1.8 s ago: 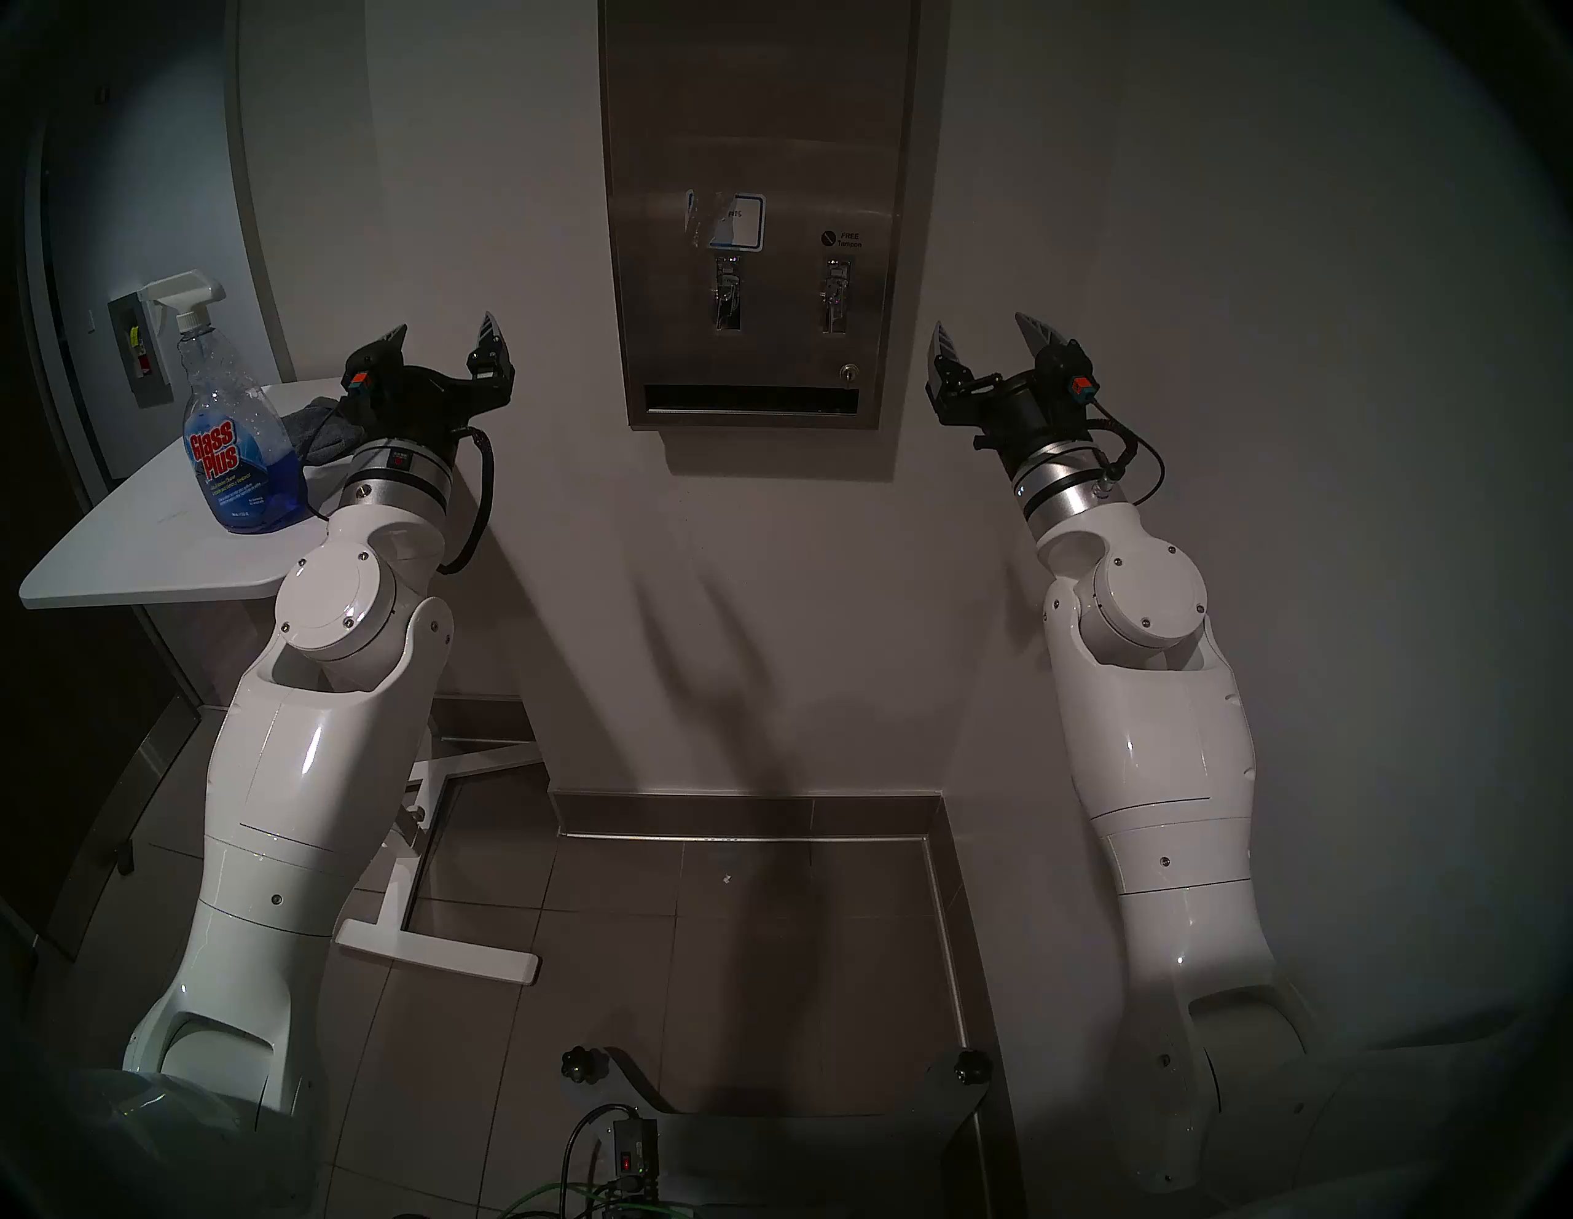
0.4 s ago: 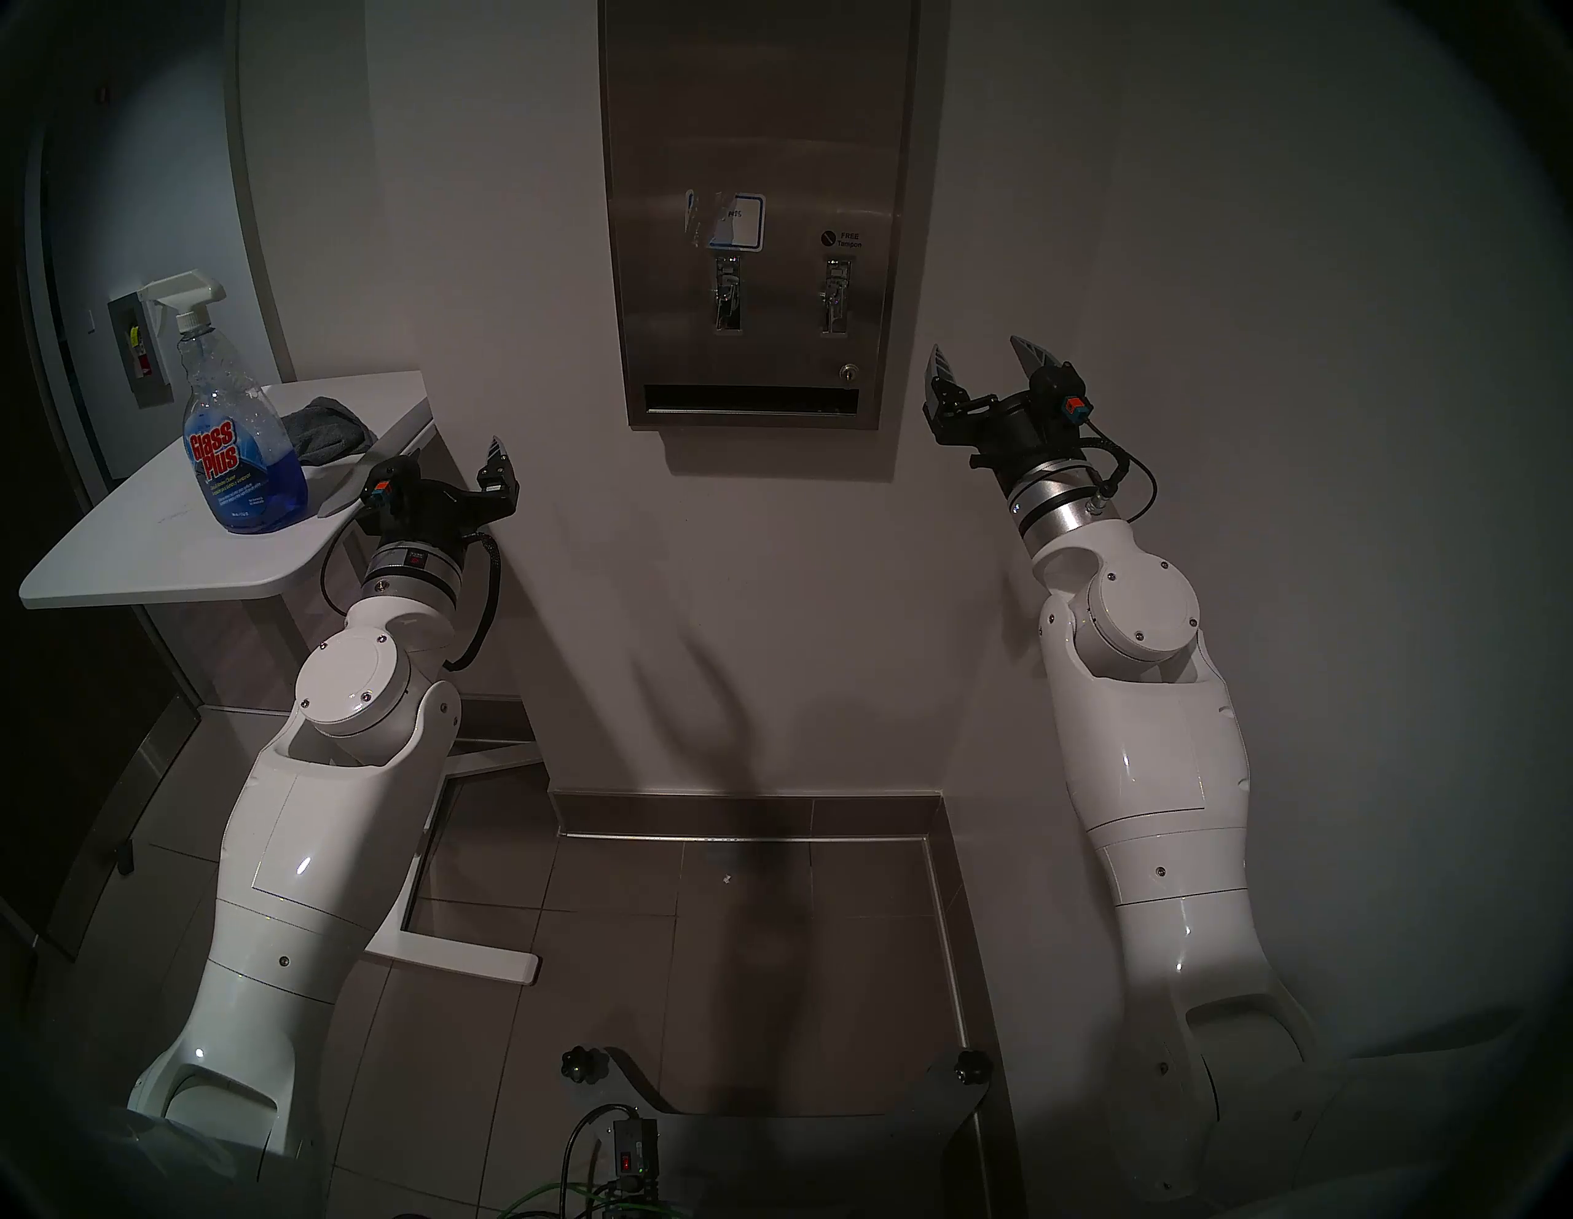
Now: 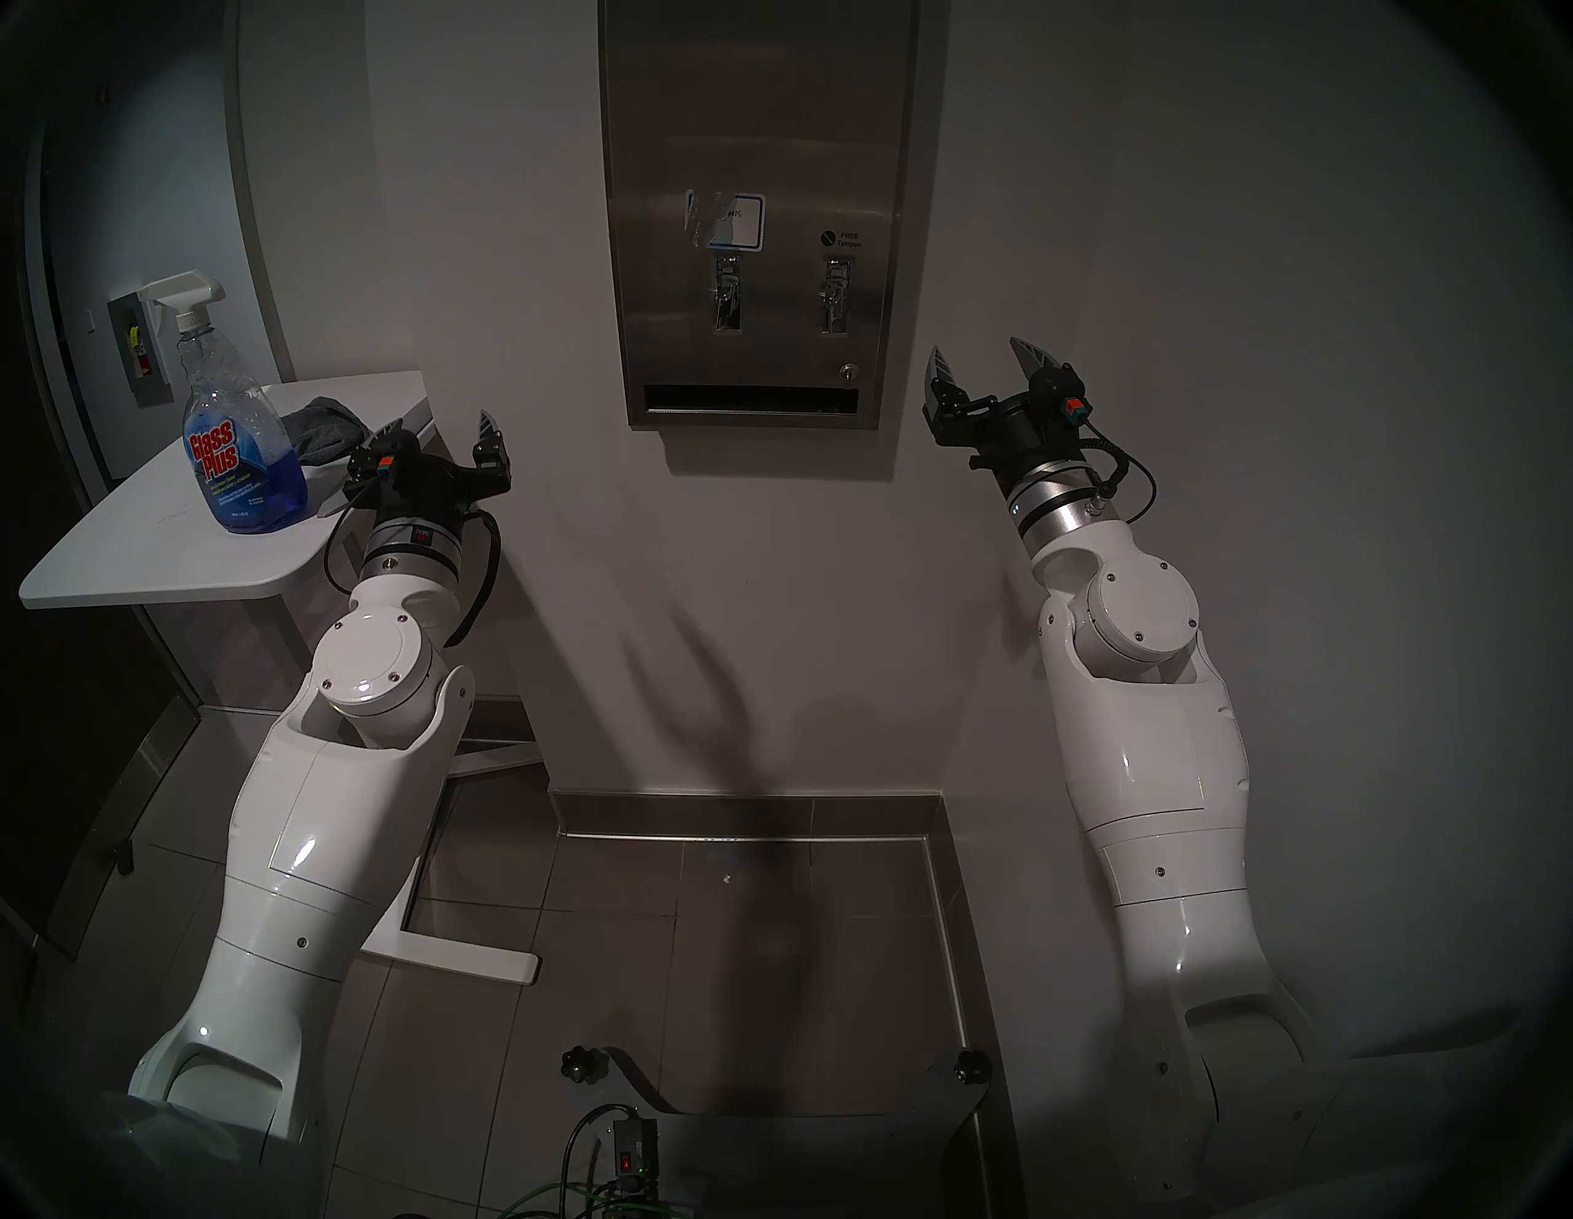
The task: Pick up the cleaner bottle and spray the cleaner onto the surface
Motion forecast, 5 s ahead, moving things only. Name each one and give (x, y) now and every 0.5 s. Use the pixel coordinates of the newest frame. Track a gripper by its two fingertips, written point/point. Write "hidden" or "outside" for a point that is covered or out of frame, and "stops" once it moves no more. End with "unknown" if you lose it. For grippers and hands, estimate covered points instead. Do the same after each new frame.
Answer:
spray bottle of blue cleaner: (233, 433) (233, 433) (233, 433) (233, 433) (233, 433) (215, 437) (187, 446) (187, 447) (187, 447) (194, 442) (209, 430)
robot's left gripper: (391, 438)/(473, 430) (354, 371)/(442, 352) (355, 350)/(443, 331) (297, 353)/(383, 332) (219, 339)/(303, 316) (153, 362)/(223, 338) (130, 370)/(186, 346) (151, 365)/(211, 347) (145, 400)/(202, 378) (149, 393)/(204, 363) (175, 376)/(195, 364)

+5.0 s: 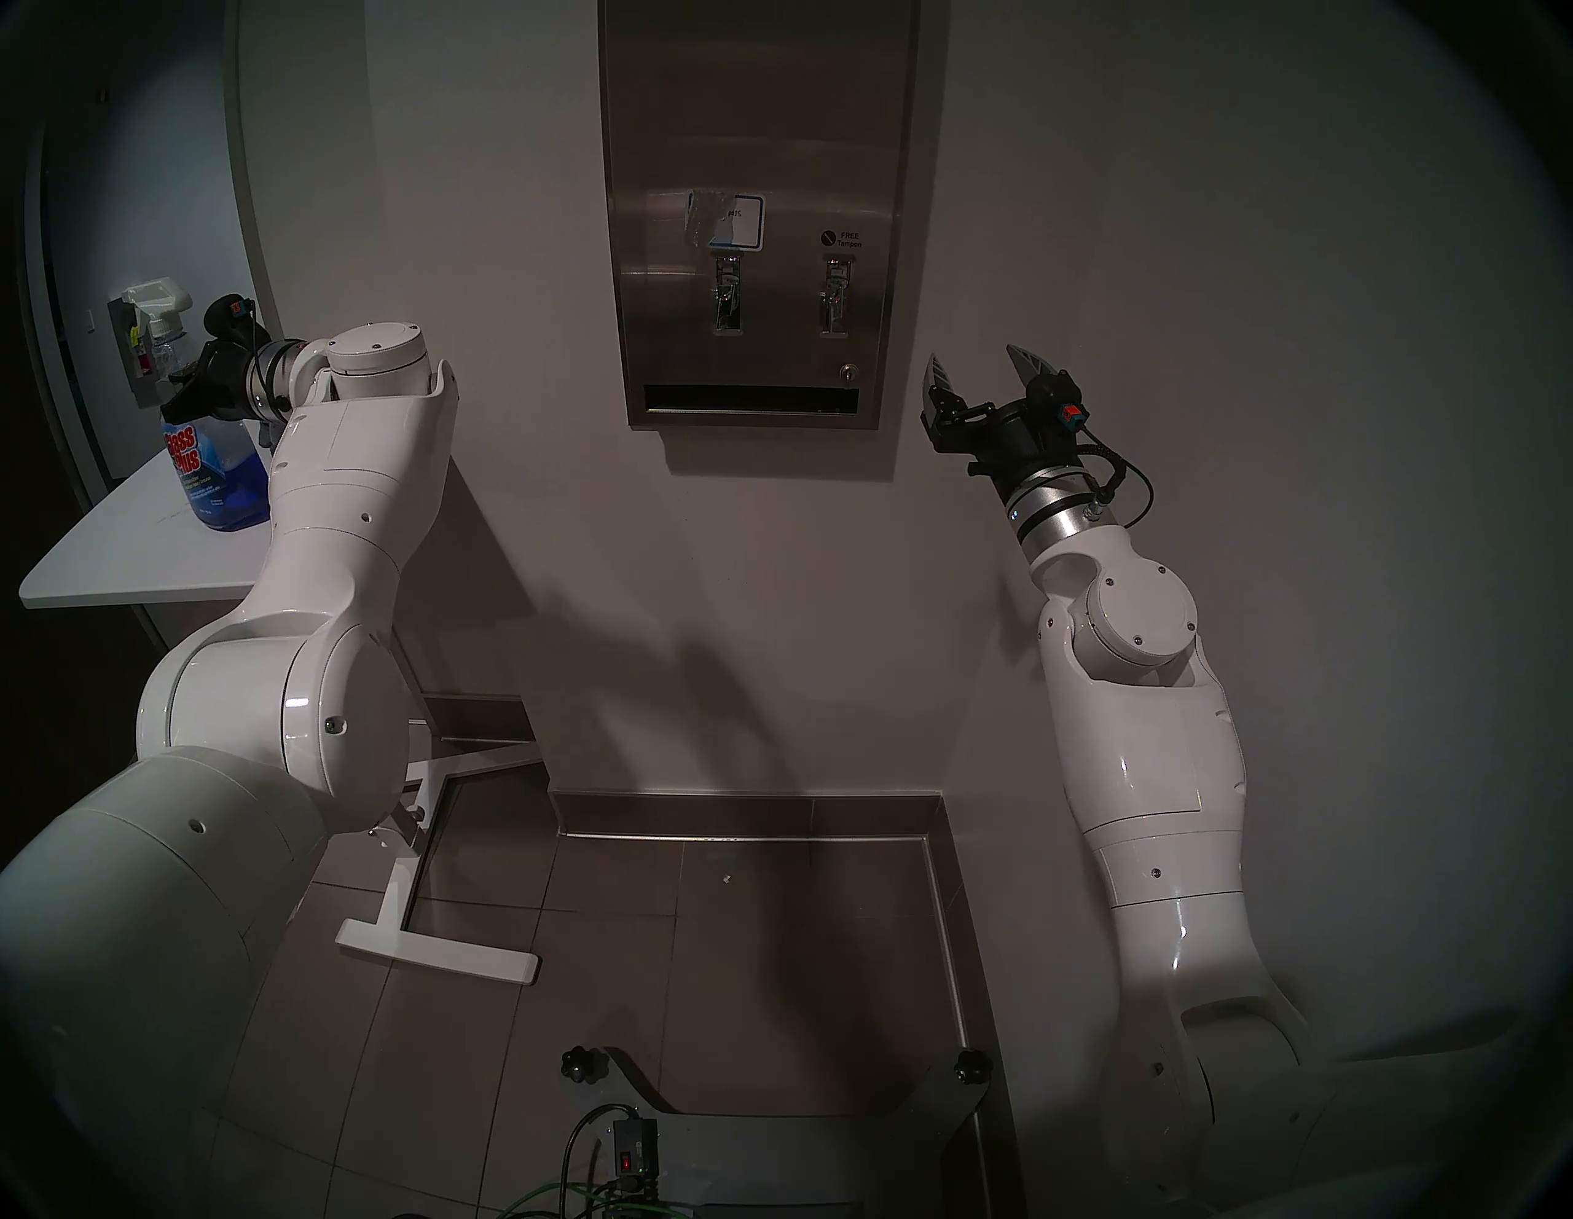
spray bottle of blue cleaner: (209, 430) (221, 398) (228, 389) (246, 369) (315, 319) (401, 306) (477, 297) (521, 299) (564, 307) (591, 346) (599, 338)
robot's left gripper: (175, 376)/(195, 364) (187, 349)/(207, 334) (190, 346)/(210, 330) (205, 329)/(227, 313) (289, 285)/(314, 271) (388, 259)/(414, 249) (436, 260)/(463, 253) (477, 256)/(504, 254) (534, 255)/(560, 258) (555, 297)/(579, 299) (577, 287)/(601, 289)

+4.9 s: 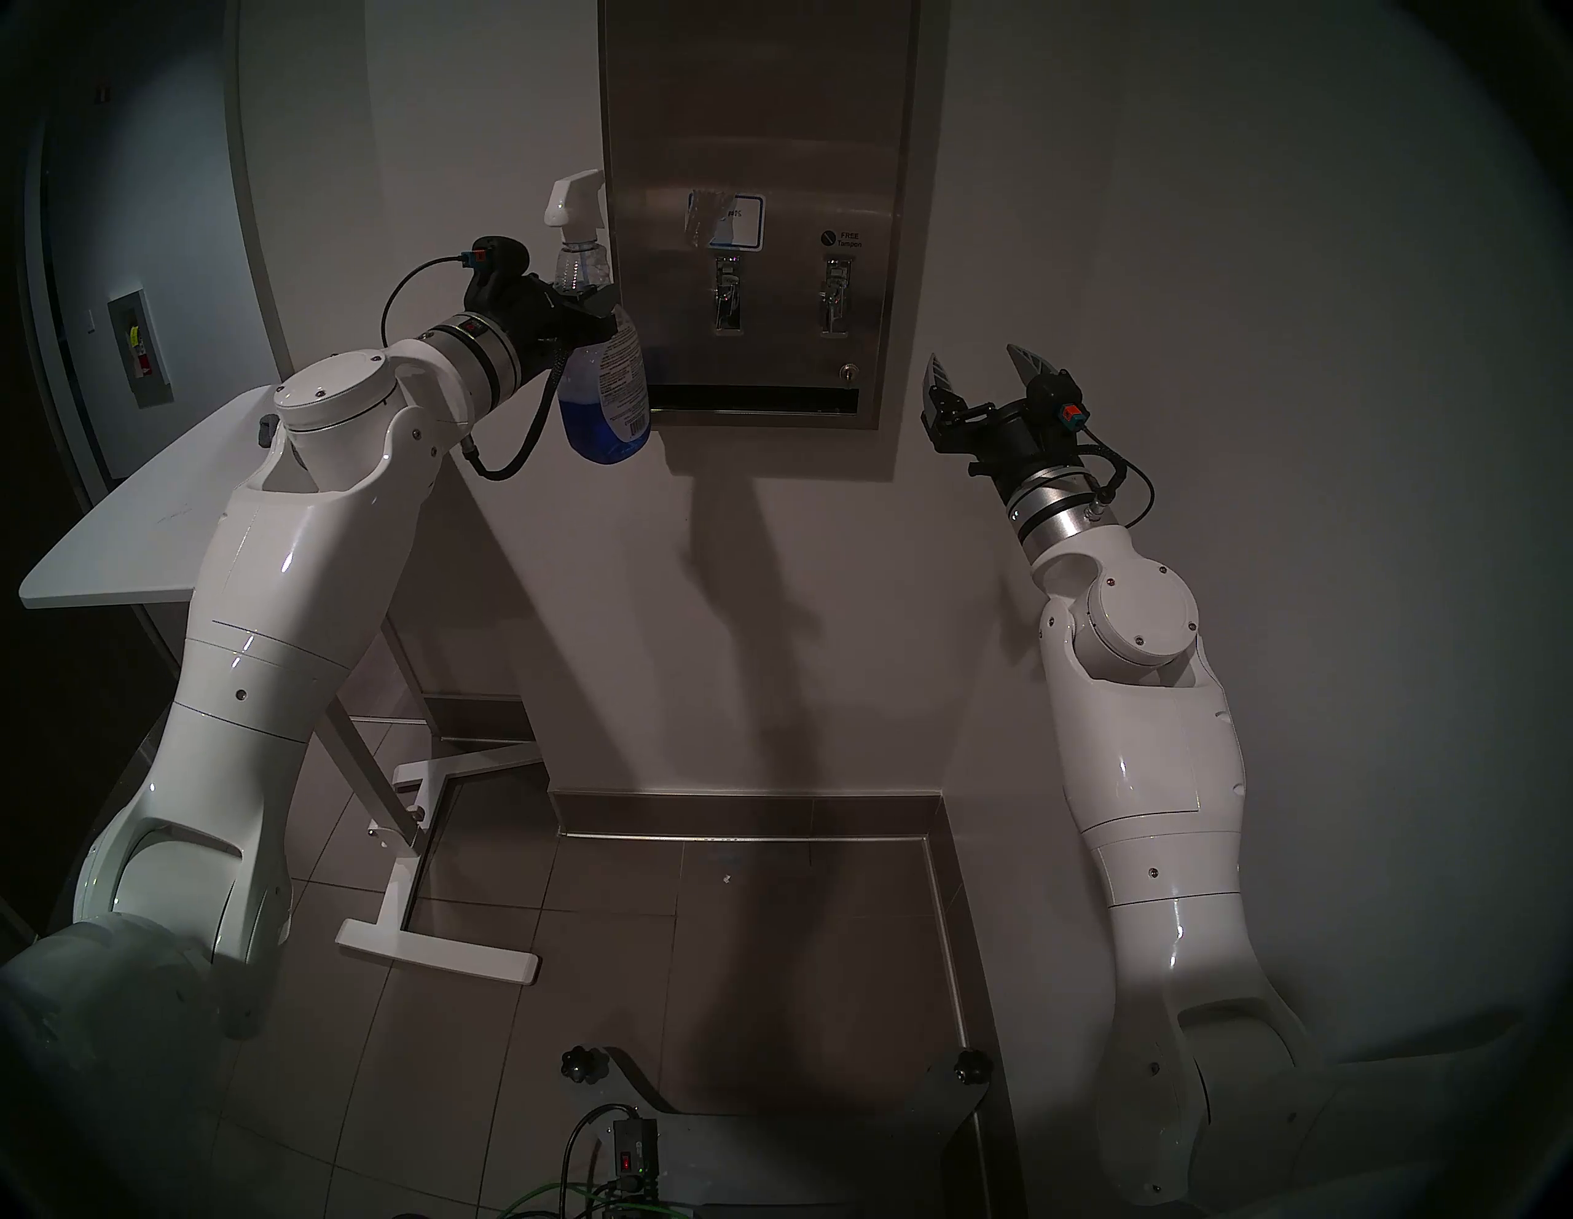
spray bottle of blue cleaner: (595, 342) (615, 324) (635, 308) (652, 300) (664, 294) (670, 290) (672, 288) (674, 289) (669, 292) (656, 298) (652, 300)
robot's left gripper: (567, 288)/(591, 290) (600, 270)/(624, 272) (607, 255)/(632, 257) (626, 246)/(651, 248) (643, 245)/(667, 248) (643, 241)/(667, 242) (644, 237)/(668, 238) (646, 236)/(670, 237) (647, 242)/(672, 243) (631, 246)/(656, 248) (630, 243)/(655, 245)

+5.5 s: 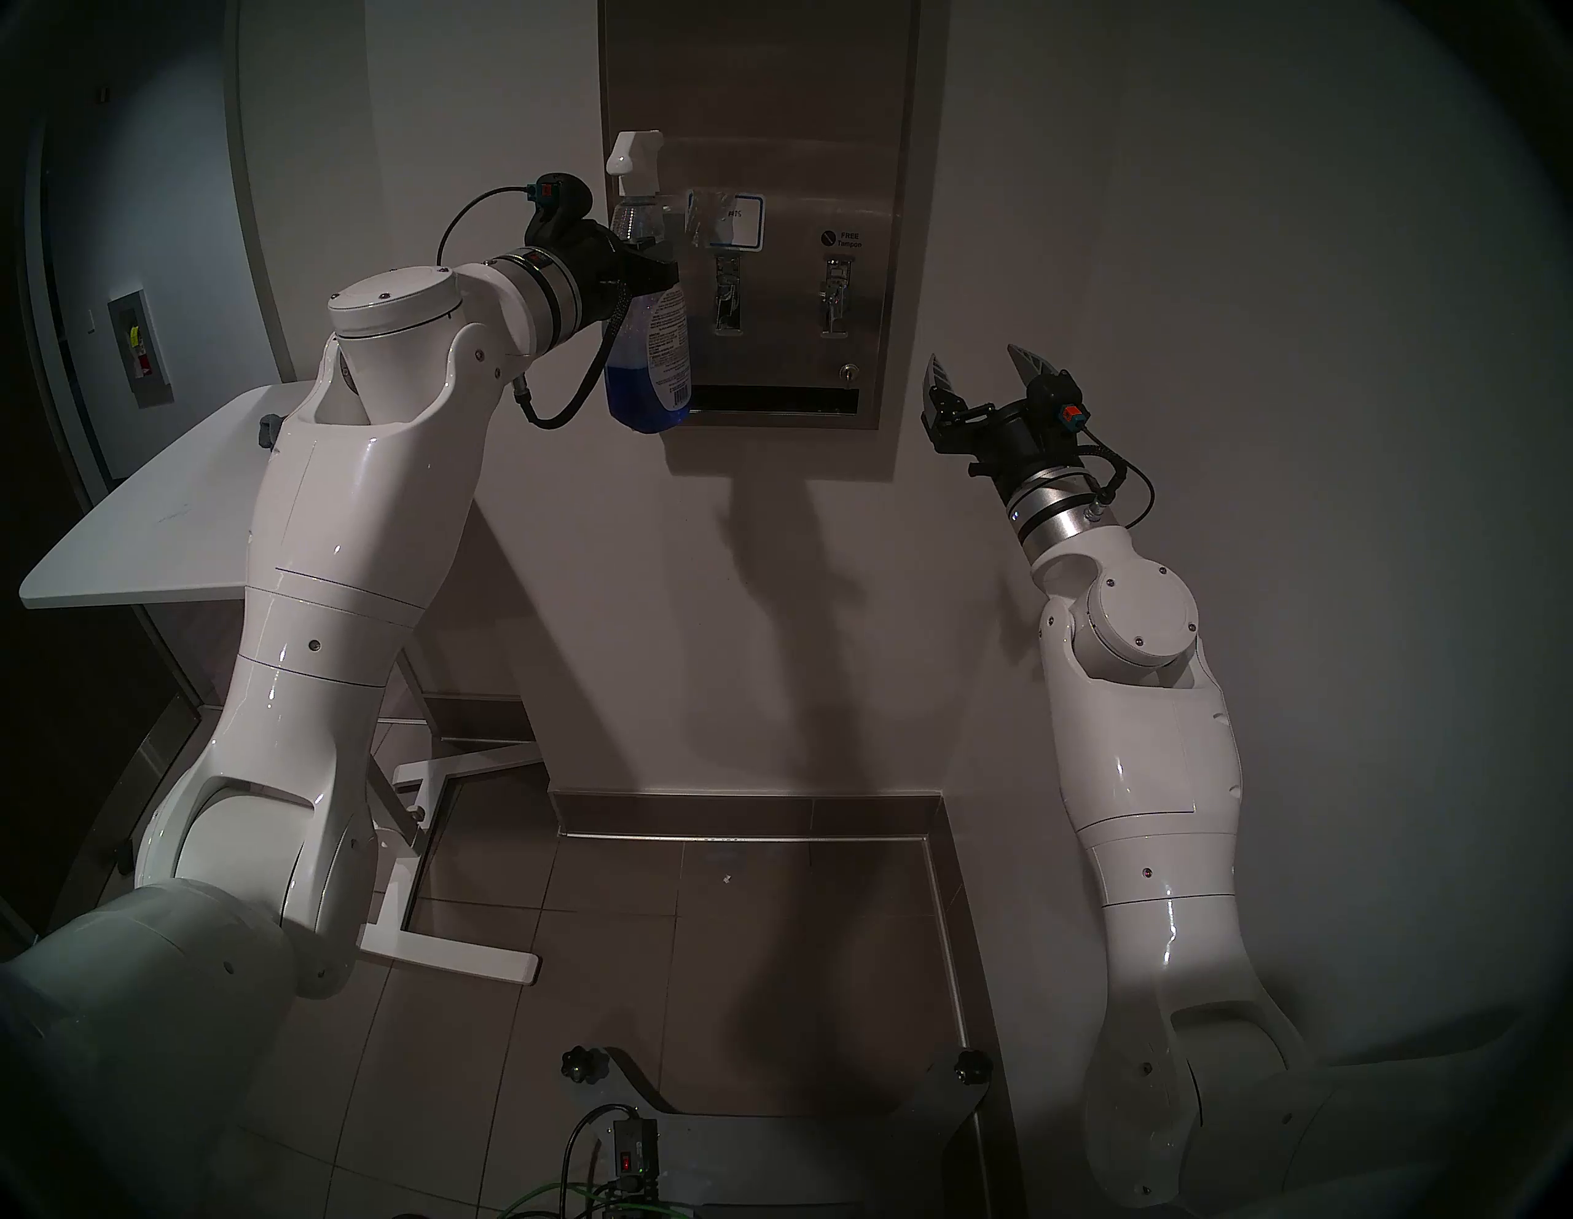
robot's right gripper: (1025, 374)/(950, 384) (1025, 374)/(950, 384) (1027, 353)/(952, 367) (983, 271)/(906, 301) (899, 226)/(824, 263) (845, 235)/(775, 259) (848, 217)/(781, 234) (821, 205)/(757, 224) (764, 212)/(701, 231) (719, 188)/(656, 207) (692, 193)/(631, 212)

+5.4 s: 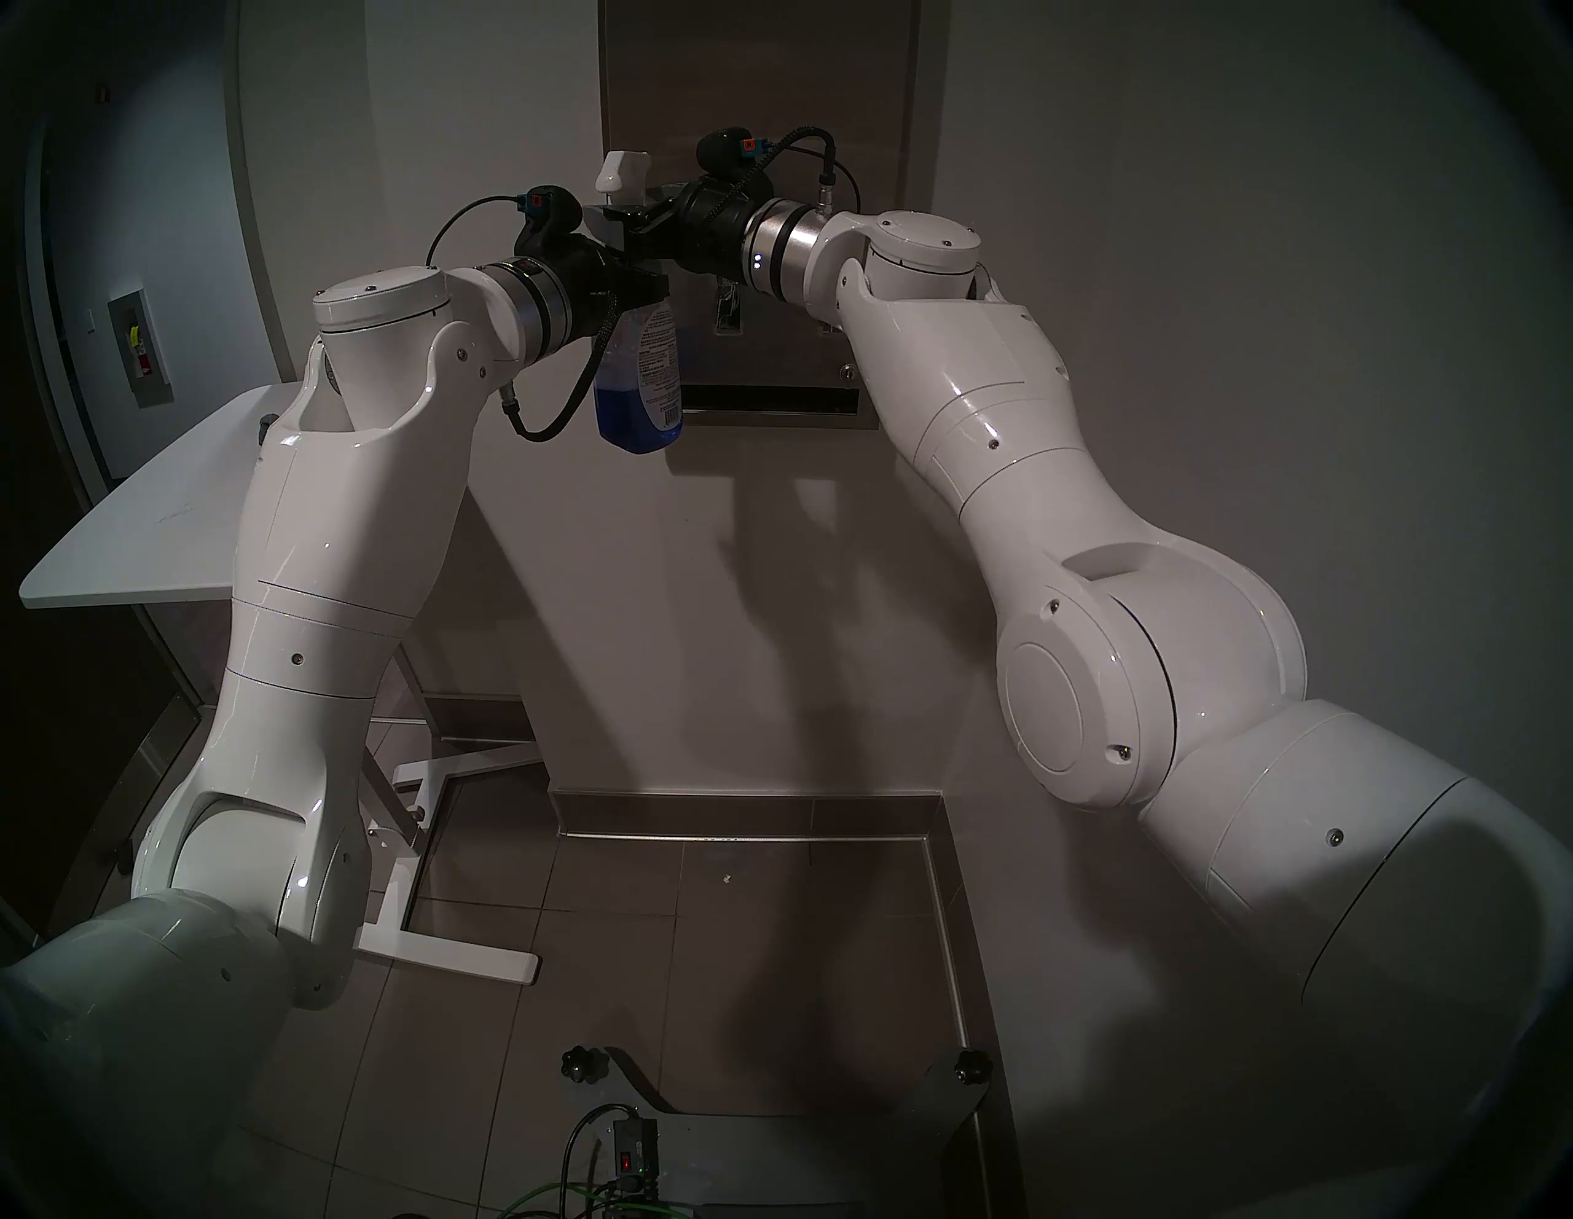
robot's right gripper: (674, 194)/(614, 212) (657, 170)/(596, 187) (652, 183)/(592, 199) (635, 205)/(608, 212) (633, 194)/(608, 200) (647, 179)/(588, 194) (650, 191)/(595, 205) (642, 203)/(609, 211) (652, 201)/(627, 207) (691, 185)/(636, 197) (716, 190)/(667, 199)

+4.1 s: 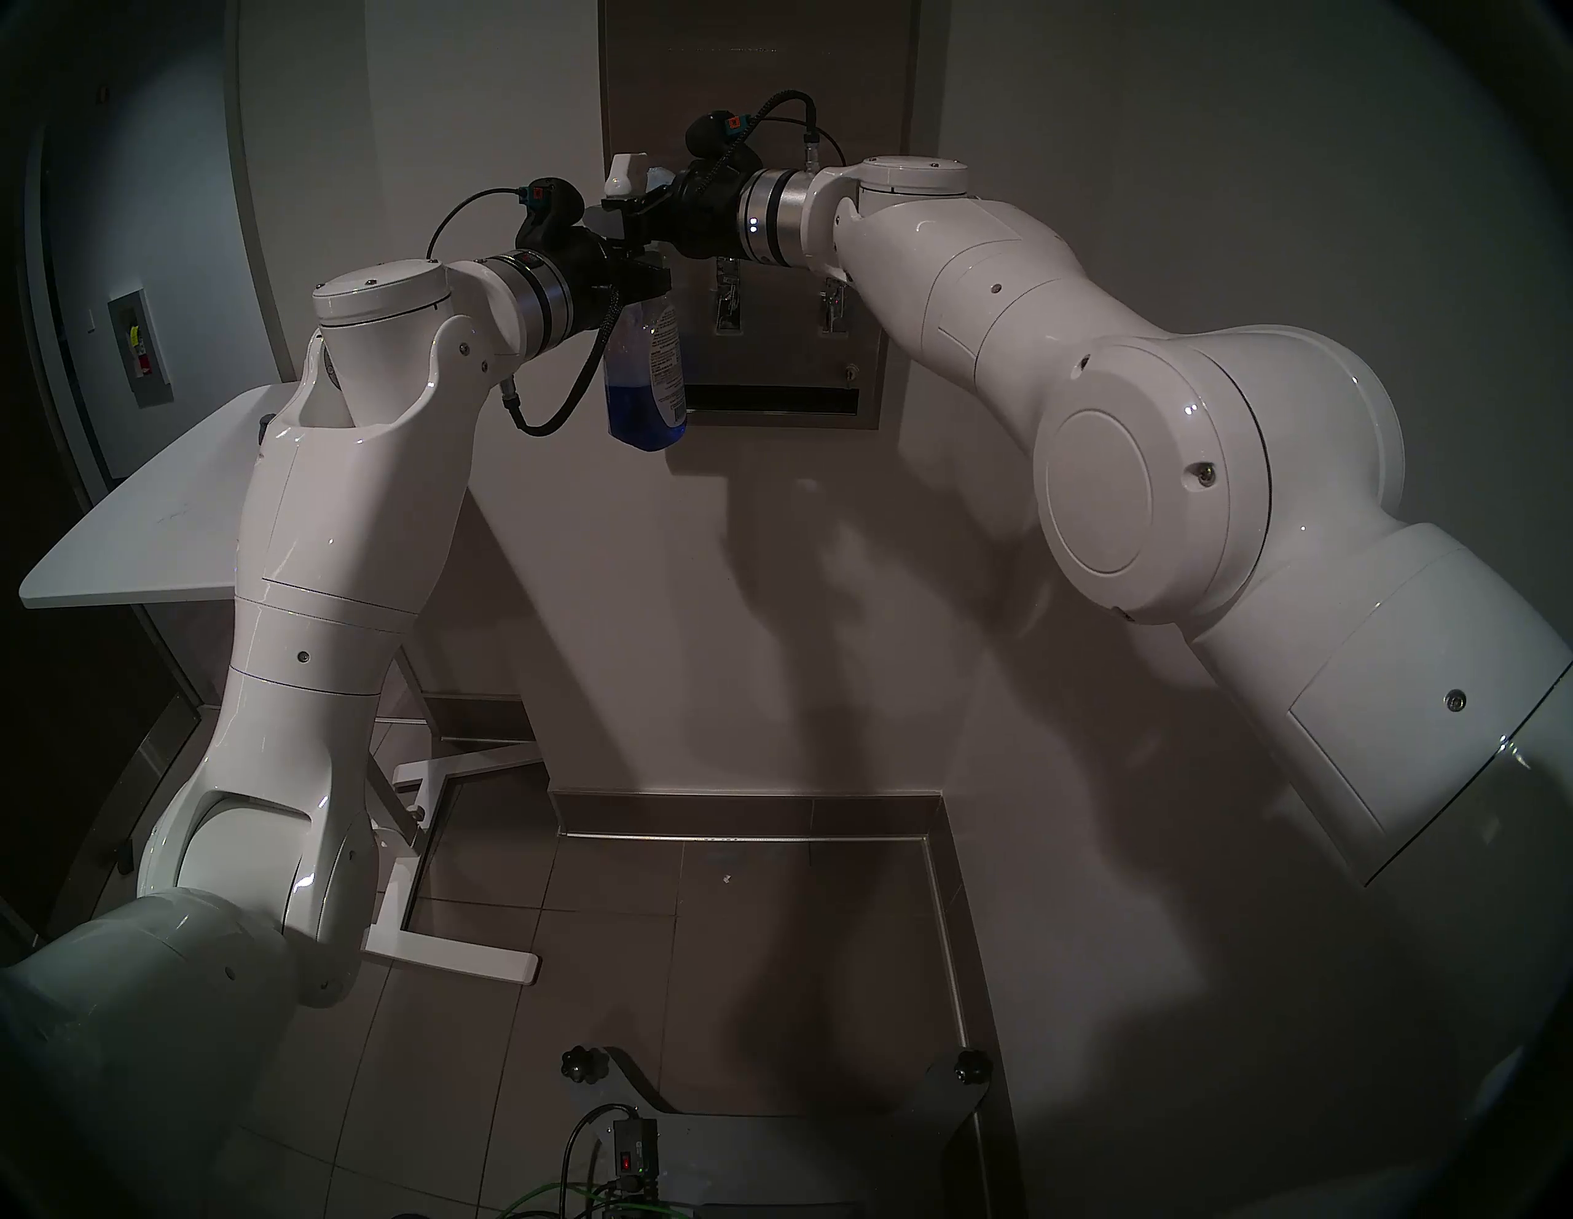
spray bottle of blue cleaner: (641, 319) (641, 319) (641, 319) (641, 319) (640, 316) (640, 315) (641, 315) (641, 315) (641, 315) (630, 313) (554, 300)
robot's left gripper: (611, 256)/(634, 257) (617, 250)/(640, 251) (622, 254)/(645, 254) (611, 253)/(634, 253) (609, 250)/(632, 251) (610, 249)/(633, 249) (611, 247)/(634, 248) (611, 248)/(634, 248) (611, 249)/(634, 250) (608, 249)/(630, 249) (517, 228)/(541, 227)
robot's right gripper: (671, 196)/(615, 209) (695, 184)/(641, 195) (721, 195)/(674, 204) (774, 203)/(731, 207) (829, 143)/(781, 142) (853, 125)/(797, 121) (884, 122)/(823, 126) (951, 161)/(888, 167) (957, 233)/(896, 236) (952, 252)/(888, 252) (977, 250)/(909, 248)

